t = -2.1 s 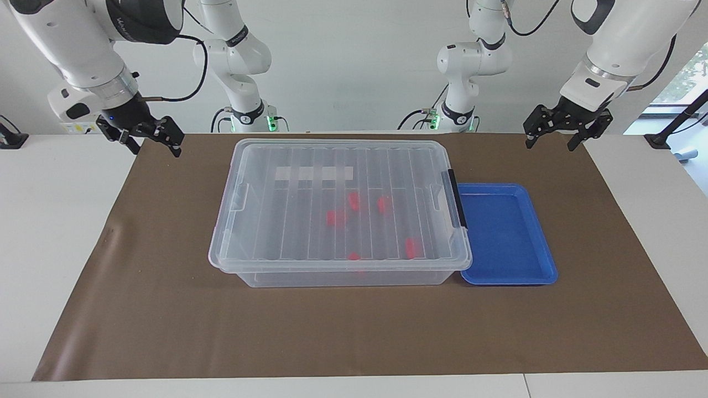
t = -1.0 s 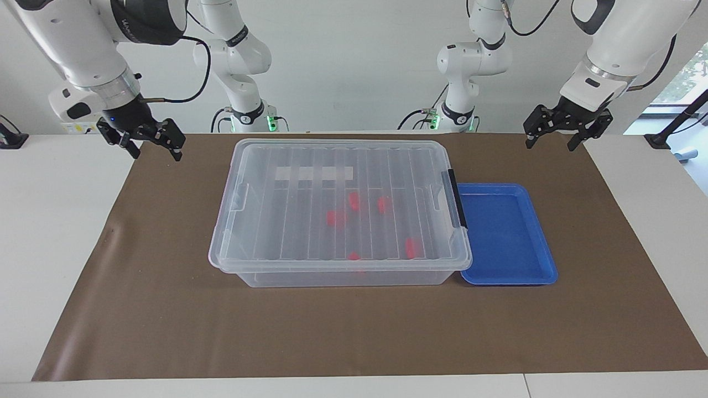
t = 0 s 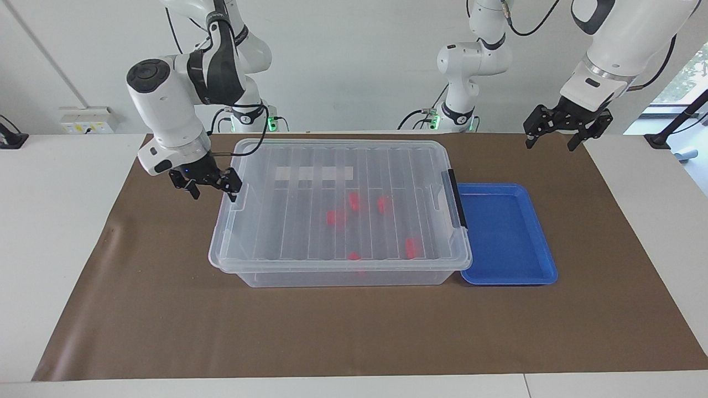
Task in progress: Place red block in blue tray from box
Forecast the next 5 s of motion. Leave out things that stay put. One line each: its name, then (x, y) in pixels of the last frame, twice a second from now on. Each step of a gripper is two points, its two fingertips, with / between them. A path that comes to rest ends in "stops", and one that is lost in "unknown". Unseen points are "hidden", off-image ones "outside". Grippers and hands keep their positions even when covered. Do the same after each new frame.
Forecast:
clear plastic lid: (340, 205) (339, 204) (330, 203) (312, 203) (290, 203) (273, 203) (262, 203) (255, 202) stops
robot's left gripper: (532, 144)/(572, 145) (532, 144)/(572, 145) (532, 144)/(572, 145) (532, 144)/(572, 145) (528, 149)/(568, 151) (479, 163)/(517, 165) (429, 183)/(464, 185) (403, 216)/(435, 217) (398, 226)/(428, 227) (396, 237)/(425, 239) (396, 242)/(425, 244)
robot's right gripper: (198, 197)/(232, 199) (201, 200)/(234, 202) (187, 201)/(220, 202) (167, 202)/(202, 201) (145, 202)/(180, 200) (132, 201)/(168, 198) (119, 201)/(156, 197) (114, 200)/(150, 195) (117, 199)/(155, 194) (127, 165)/(167, 162) (132, 148)/(173, 146)

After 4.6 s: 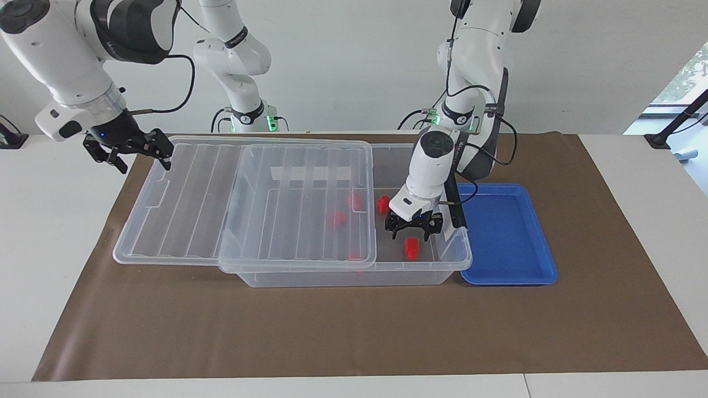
clear plastic lid: (252, 202) (252, 202) (252, 202) (252, 202) (252, 202) (252, 202) (252, 202) (252, 202) (252, 202) (267, 203) (281, 205)
red block: (412, 249) (412, 249) (412, 248) (420, 224) (463, 205) (493, 210) (502, 227) (500, 233) stops
robot's left gripper: (395, 239)/(425, 240) (400, 244)/(423, 245) (407, 246)/(418, 246) (419, 209)/(432, 209) (465, 200)/(477, 199) (493, 212)/(505, 211) (497, 228)/(509, 228) (493, 229)/(509, 230) (492, 222)/(523, 223) (513, 197)/(549, 197) (528, 163)/(566, 163)
robot's right gripper: (128, 157)/(169, 155) (134, 147)/(174, 145) (134, 150)/(174, 148) (140, 149)/(179, 149) (140, 149)/(179, 149) (140, 149)/(179, 149) (142, 156)/(170, 155) (127, 177)/(127, 177) (130, 199)/(130, 199) (141, 201)/(141, 201) (166, 204)/(166, 204)

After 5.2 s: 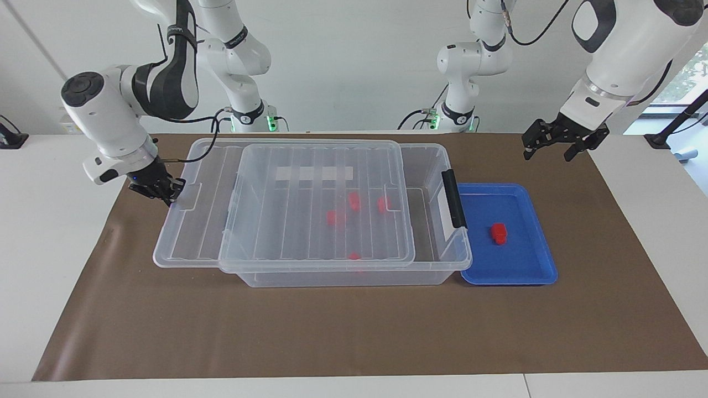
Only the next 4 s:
clear plastic lid: (289, 205) (313, 204) (329, 203) (340, 205) stops
robot's left gripper: (530, 155)/(568, 156) (529, 127)/(567, 128) (530, 134)/(569, 135) (530, 133)/(569, 134) (528, 133)/(566, 134) (523, 143)/(561, 144) (523, 141)/(561, 142) (527, 147)/(566, 148) (527, 148)/(565, 149)
robot's right gripper: (173, 204)/(173, 204) (195, 204)/(195, 204) (216, 203)/(216, 203) (222, 202)/(222, 202) (222, 201)/(222, 201) (189, 173)/(193, 173) (150, 146)/(183, 150) (146, 147)/(184, 151) (142, 147)/(180, 151)

